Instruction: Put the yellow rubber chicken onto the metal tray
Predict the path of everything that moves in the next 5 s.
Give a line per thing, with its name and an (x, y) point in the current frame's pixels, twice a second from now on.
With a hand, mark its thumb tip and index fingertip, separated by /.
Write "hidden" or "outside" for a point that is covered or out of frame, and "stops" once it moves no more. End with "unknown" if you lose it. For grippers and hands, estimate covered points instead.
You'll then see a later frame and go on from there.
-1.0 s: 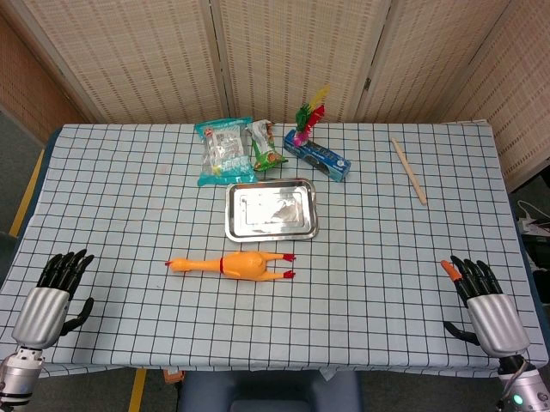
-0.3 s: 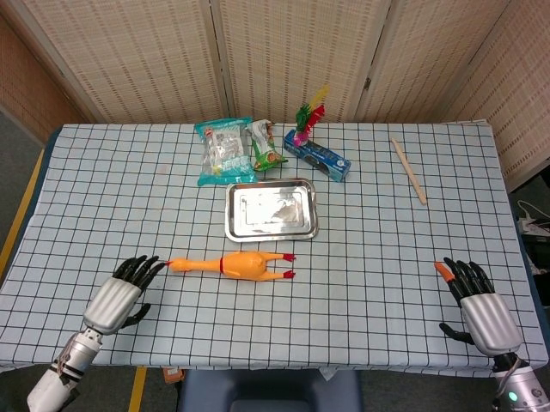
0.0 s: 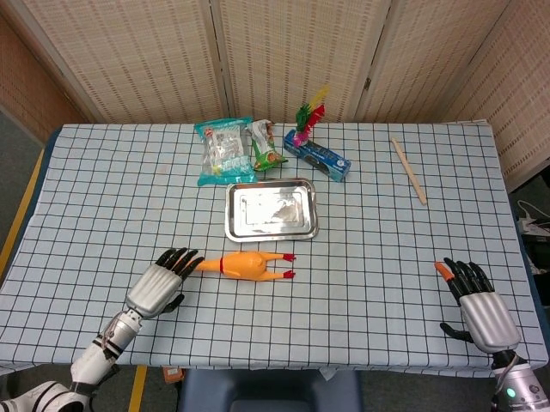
yellow rubber chicken: (235, 265) (235, 265) (235, 265) (235, 260) (241, 266) (250, 272) (246, 270) (245, 271) (245, 275) (243, 273) (243, 272)
left robot hand: (183, 295)/(204, 258) (206, 286)/(229, 253) (214, 280)/(236, 248) (215, 266)/(227, 246) (221, 271)/(233, 253) (229, 278)/(241, 258) (226, 274)/(238, 255) (223, 276)/(236, 258) (221, 278)/(231, 262) (218, 275)/(227, 259) (217, 274)/(226, 259)
right robot hand: (441, 324)/(436, 264) (446, 318)/(443, 257) (452, 314)/(452, 251) (451, 314)/(452, 252) (409, 311)/(400, 248) (330, 304)/(309, 240) (268, 305)/(248, 247) (257, 290)/(244, 255) (259, 295)/(245, 257) (264, 300)/(245, 243) (257, 291)/(244, 253)

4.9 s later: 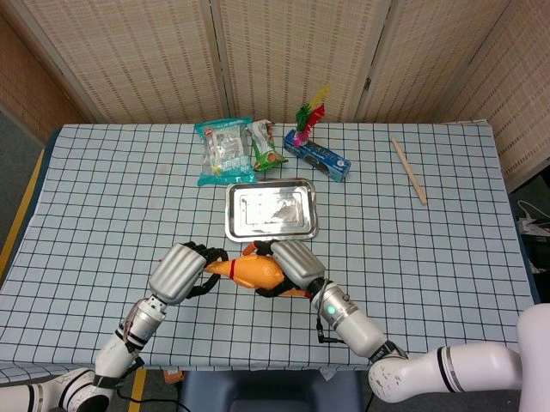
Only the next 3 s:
yellow rubber chicken: (242, 271) (244, 274) (243, 259) (252, 230) (261, 210) (274, 207) (277, 205)
left robot hand: (217, 274)/(226, 258) (217, 275)/(225, 260) (216, 262)/(222, 248) (225, 235)/(230, 219) (237, 218)/(240, 203) (253, 215)/(258, 181) (257, 213)/(264, 177)
right robot hand: (256, 291)/(244, 252) (260, 295)/(246, 255) (296, 291)/(279, 229) (371, 302)/(364, 236) (409, 302)/(407, 238) (416, 302)/(417, 238) (421, 303)/(424, 239)

